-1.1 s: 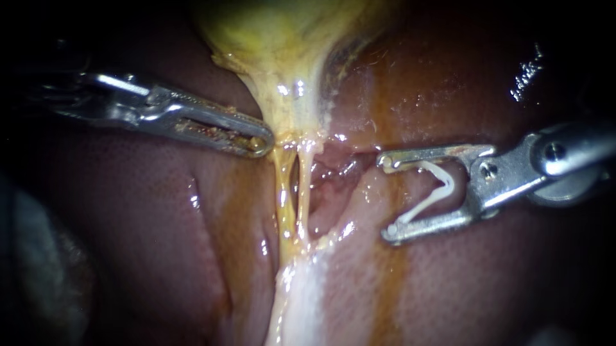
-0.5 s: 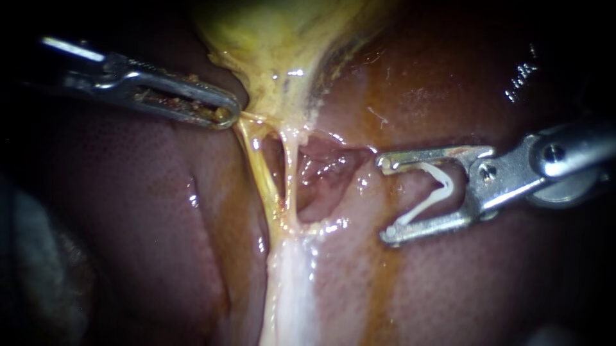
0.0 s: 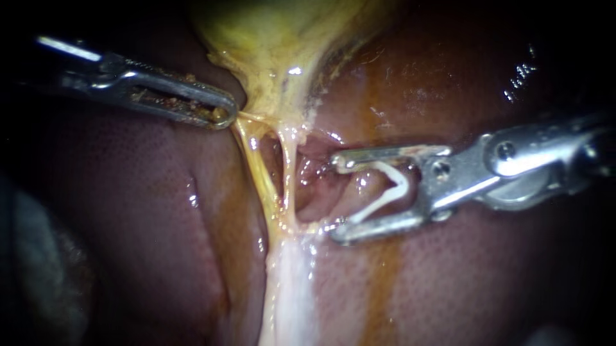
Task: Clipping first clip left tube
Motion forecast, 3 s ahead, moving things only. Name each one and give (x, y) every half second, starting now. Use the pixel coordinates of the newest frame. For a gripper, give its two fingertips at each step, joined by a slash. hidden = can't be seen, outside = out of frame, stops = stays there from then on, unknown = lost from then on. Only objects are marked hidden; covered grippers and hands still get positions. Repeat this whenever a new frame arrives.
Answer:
white surgical clip: (381, 191) (346, 198) (312, 204) (292, 226) (260, 218) (243, 231) (235, 235)
yellow duct tube: (262, 179) (262, 179) (262, 180) (263, 182) (256, 181) (244, 184) (241, 186)
right gripper: (335, 161)/(334, 235) (308, 171)/(303, 238) (280, 182)/(271, 241) (254, 205)/(255, 265) (226, 199)/(221, 256) (208, 212)/(203, 271) (202, 227)/(198, 260)

